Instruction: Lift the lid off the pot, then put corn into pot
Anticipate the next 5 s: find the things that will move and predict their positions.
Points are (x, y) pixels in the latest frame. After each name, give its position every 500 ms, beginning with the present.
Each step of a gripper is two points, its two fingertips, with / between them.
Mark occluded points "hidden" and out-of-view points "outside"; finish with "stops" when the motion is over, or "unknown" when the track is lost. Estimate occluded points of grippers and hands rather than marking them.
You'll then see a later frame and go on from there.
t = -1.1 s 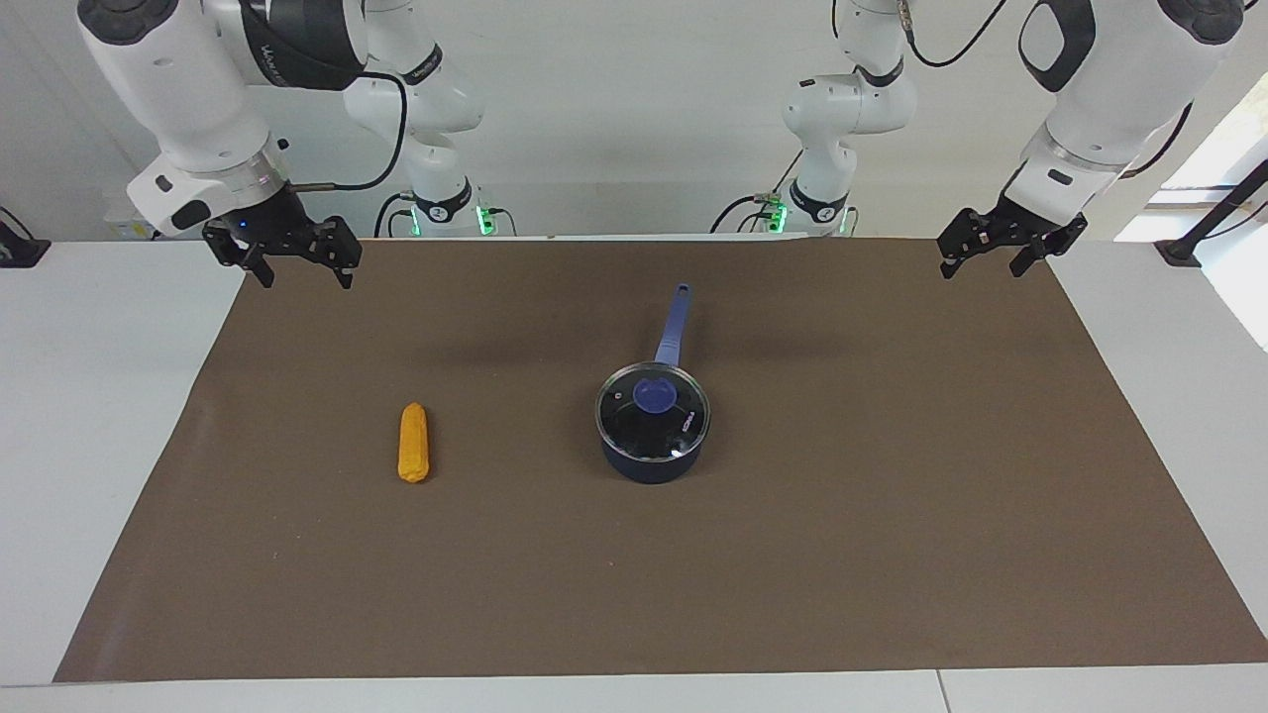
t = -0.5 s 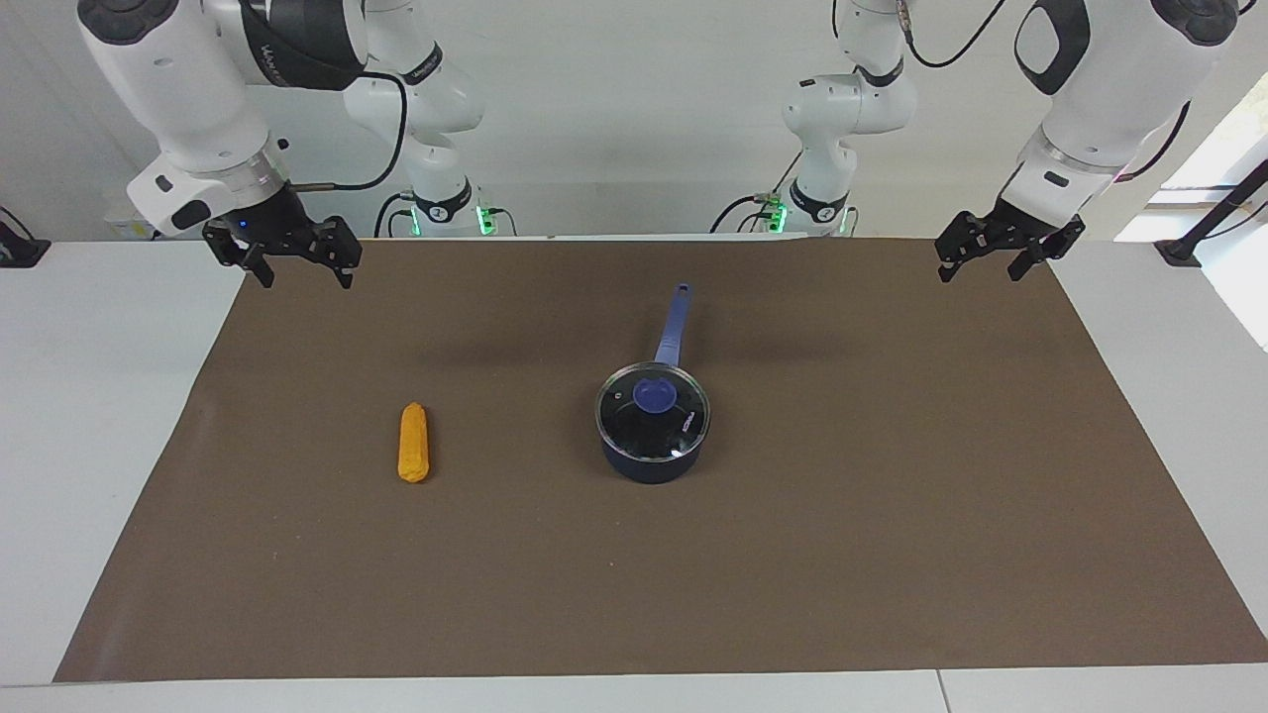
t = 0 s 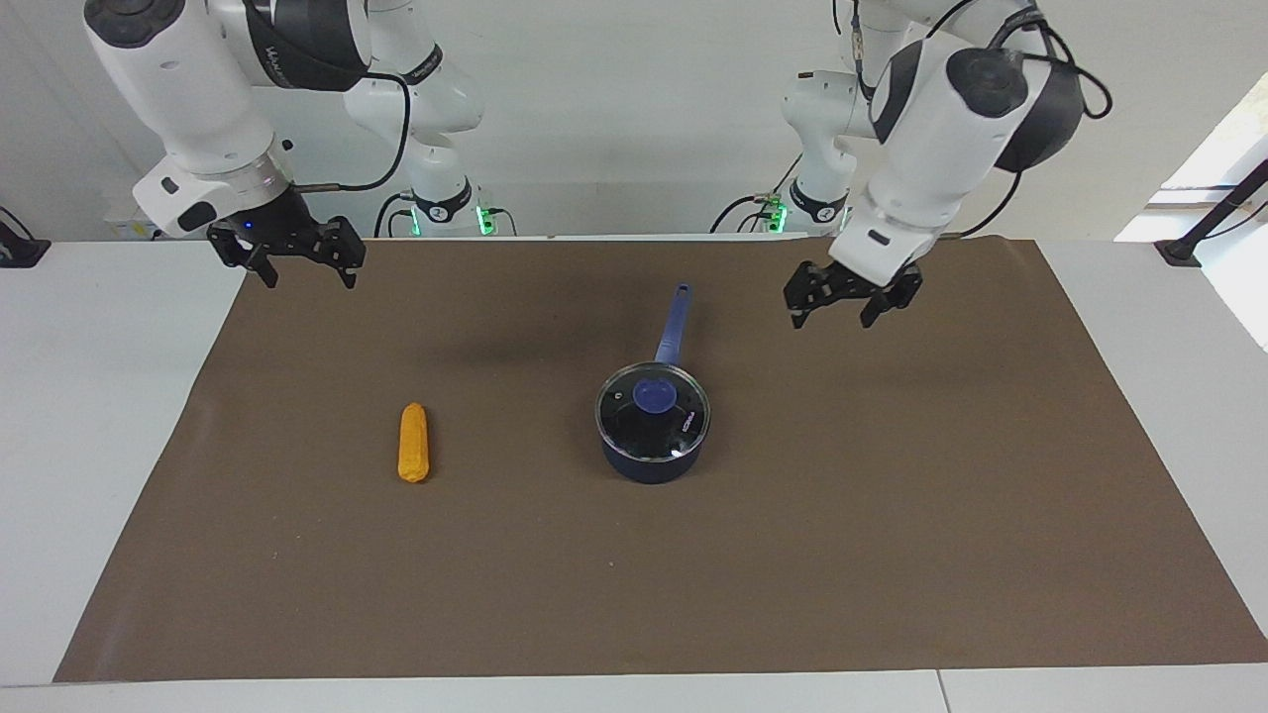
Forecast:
yellow corn cob: (414, 442) (414, 442) (414, 442) (414, 442) (414, 441) (418, 436) (437, 416) (449, 414) (453, 414) (456, 413) (465, 410)
robot's left gripper: (797, 325)/(860, 324) (666, 380)/(728, 379) (637, 388)/(698, 387) (636, 405)/(695, 401) (635, 407)/(694, 403) (632, 406)/(691, 402) (631, 406)/(688, 402) (631, 405)/(678, 402) (633, 404)/(673, 402) (633, 404)/(673, 402) (634, 387)/(677, 385)
robot's right gripper: (276, 282)/(348, 282) (349, 369)/(414, 363) (395, 425)/(453, 417) (389, 438)/(444, 430) (403, 440)/(436, 436) (408, 429)/(432, 425) (429, 403)/(453, 399) (438, 402)/(463, 398) stops

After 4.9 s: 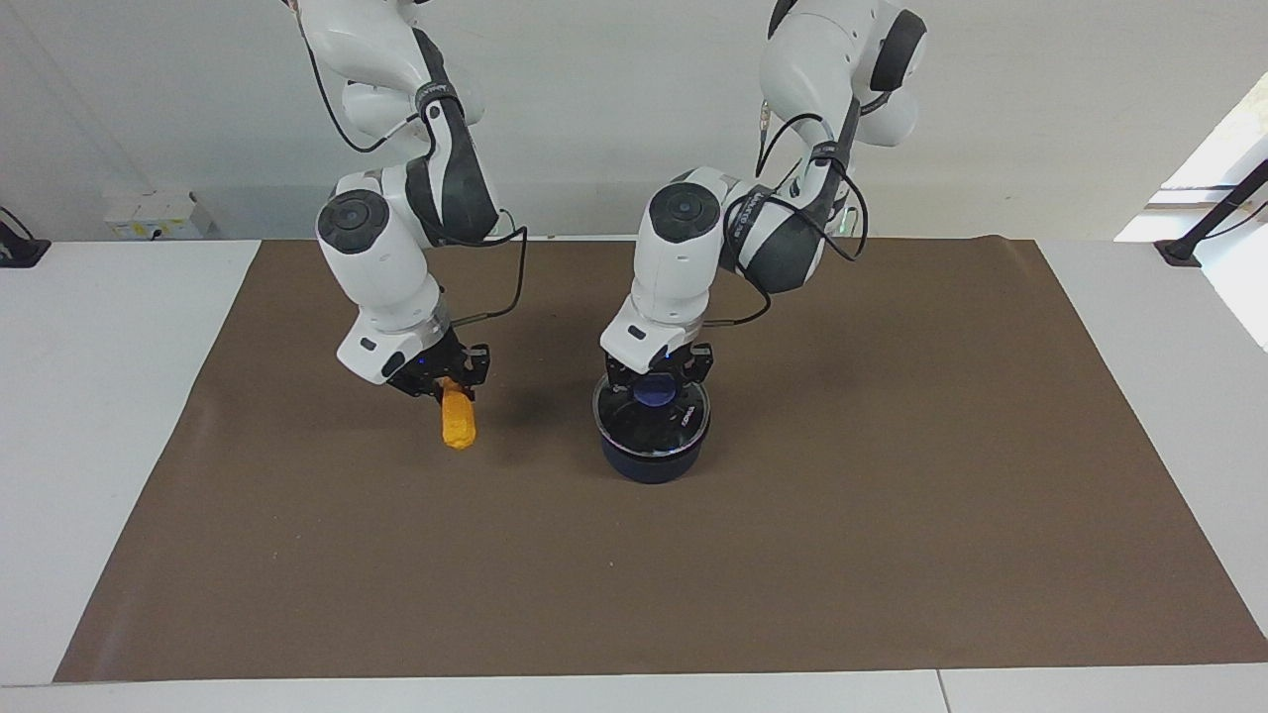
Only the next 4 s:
yellow corn cob: (458, 412) (483, 404) (605, 375) (656, 397) (656, 417) stops
glass lid with blue knob: (652, 406) (710, 387) (923, 407) (975, 414) (958, 414) (948, 415) stops
robot's left gripper: (632, 398)/(673, 395) (692, 372)/(735, 367) (913, 398)/(956, 394) (972, 405)/(1010, 404) (949, 406)/(985, 405) (942, 405)/(991, 404) (972, 380)/(1031, 378) (976, 310)/(1040, 308) (936, 276)/(1000, 275)
robot's right gripper: (444, 402)/(469, 397) (471, 391)/(497, 388) (595, 363)/(620, 362) (647, 388)/(671, 387) (645, 398)/(672, 398) (582, 383)/(643, 385) (389, 298)/(460, 297) (281, 268)/(353, 264) (263, 273)/(334, 268)

